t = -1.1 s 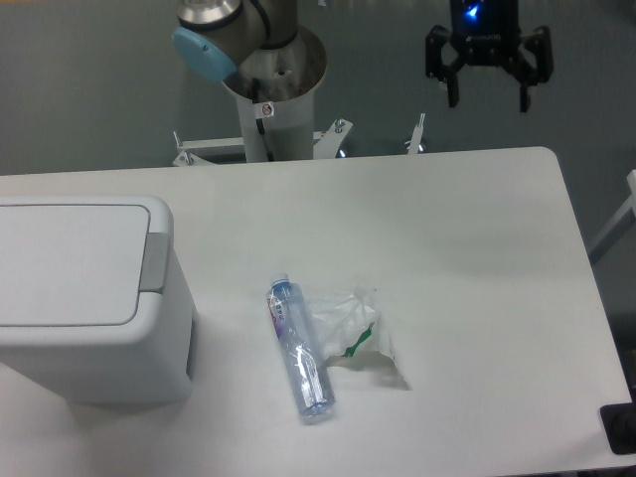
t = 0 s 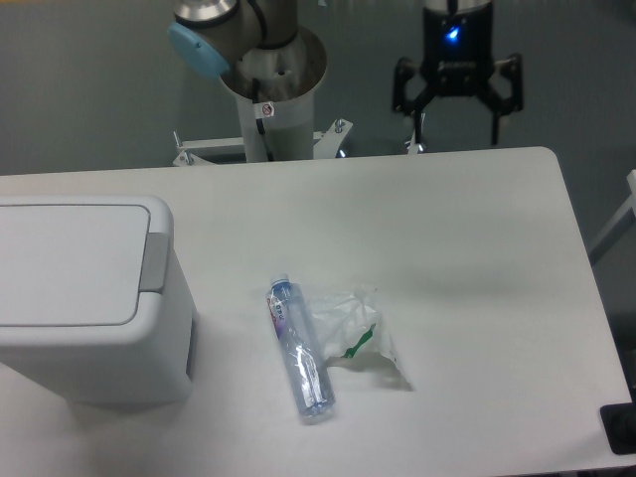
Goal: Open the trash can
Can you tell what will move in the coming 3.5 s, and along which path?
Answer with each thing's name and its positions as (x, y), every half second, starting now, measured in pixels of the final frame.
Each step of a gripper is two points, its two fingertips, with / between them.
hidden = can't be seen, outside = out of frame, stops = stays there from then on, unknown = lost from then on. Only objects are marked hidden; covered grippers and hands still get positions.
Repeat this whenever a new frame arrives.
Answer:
gripper: (496, 141)/(425, 140) (427, 168)/(352, 173) (360, 200)/(286, 198) (279, 262)/(202, 252) (246, 271)/(170, 258) (237, 277)/(162, 263) stops

